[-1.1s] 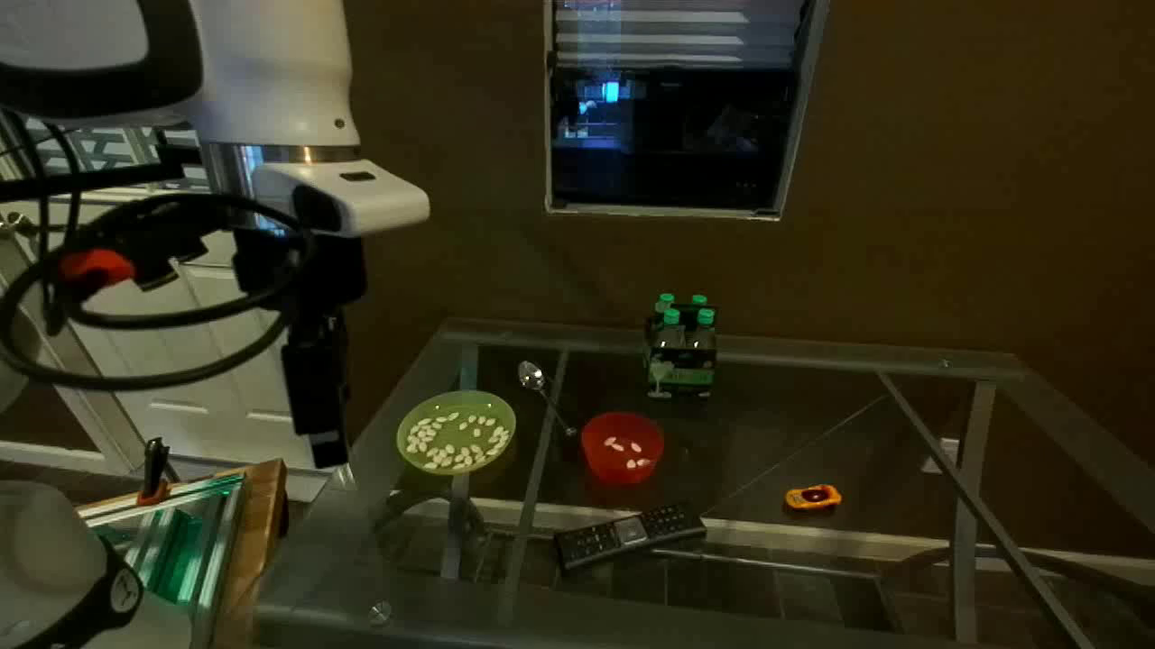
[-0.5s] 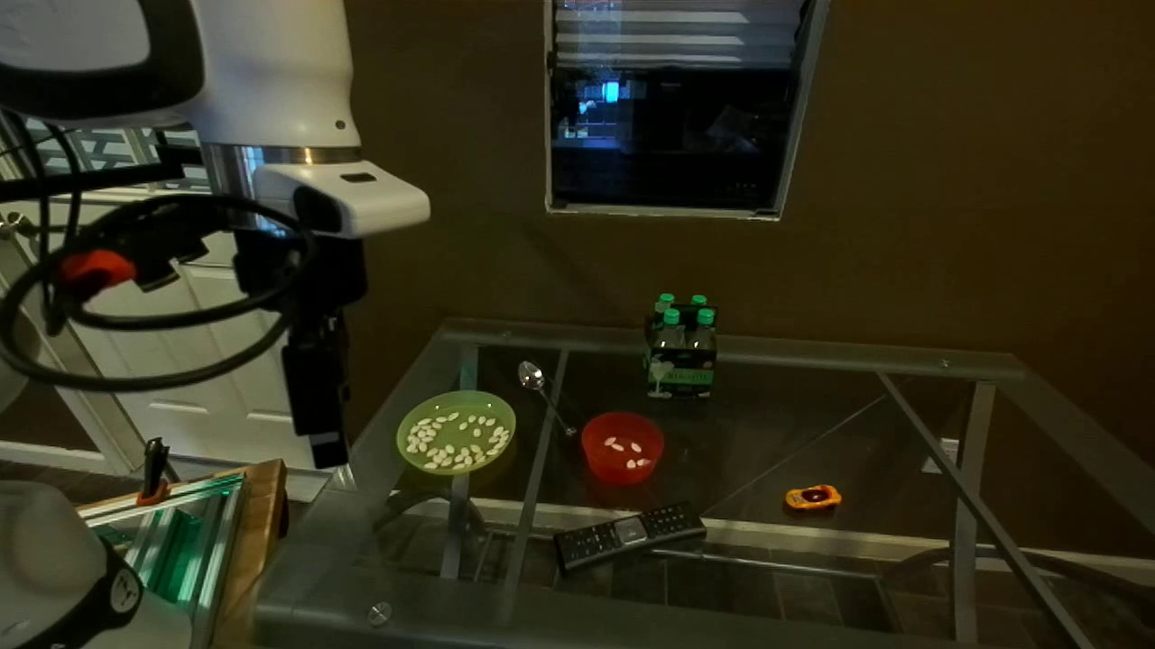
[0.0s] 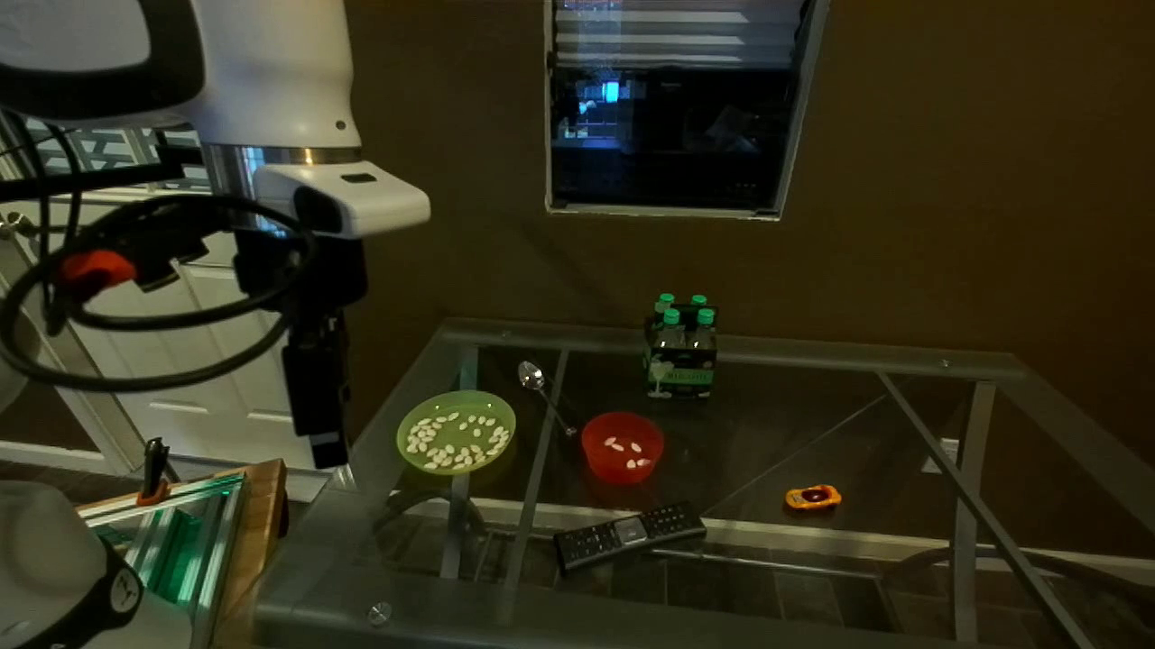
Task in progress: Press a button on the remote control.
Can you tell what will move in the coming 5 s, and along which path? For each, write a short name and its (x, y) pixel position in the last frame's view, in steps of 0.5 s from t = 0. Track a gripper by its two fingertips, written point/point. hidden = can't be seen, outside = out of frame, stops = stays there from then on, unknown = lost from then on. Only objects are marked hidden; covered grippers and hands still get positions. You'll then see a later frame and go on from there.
gripper: (335, 463)/(341, 404) (335, 463)/(341, 404) (344, 461)/(348, 402) (402, 486)/(396, 418) (453, 511)/(449, 477) (479, 498)/(479, 498) (513, 504)/(513, 504) (514, 505)/(514, 505) (536, 517)/(536, 516) (543, 529)/(543, 529) (557, 528)/(557, 528)

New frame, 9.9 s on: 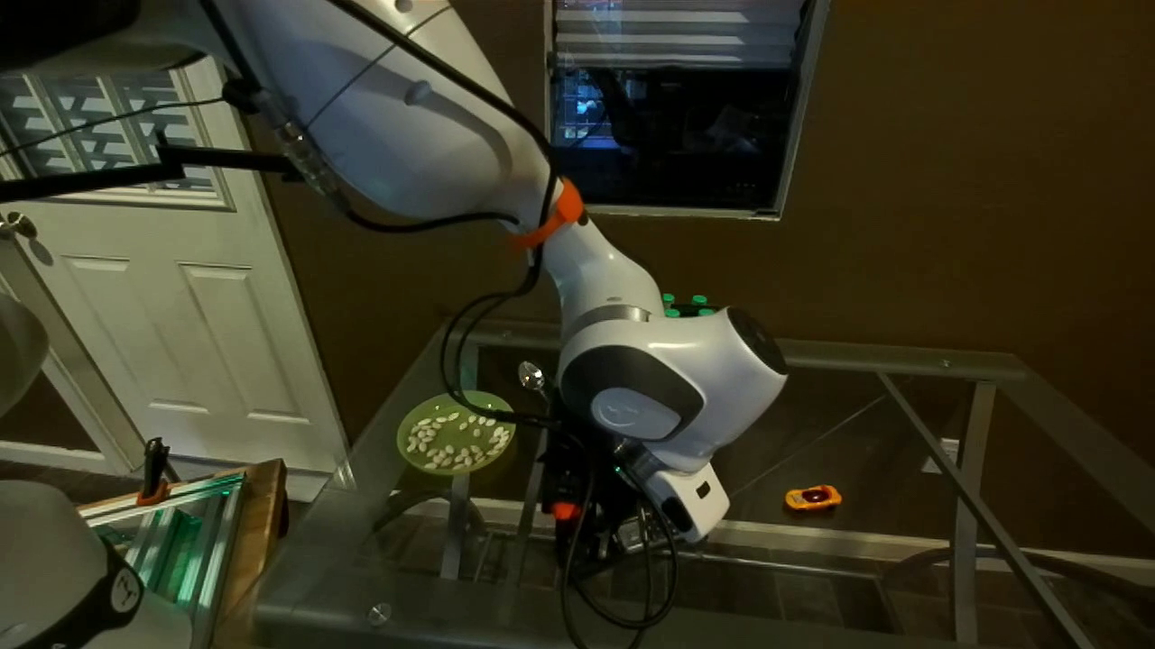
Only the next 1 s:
gripper: (563, 546)/(563, 545) (543, 536)/(543, 535) (532, 501)/(531, 493)

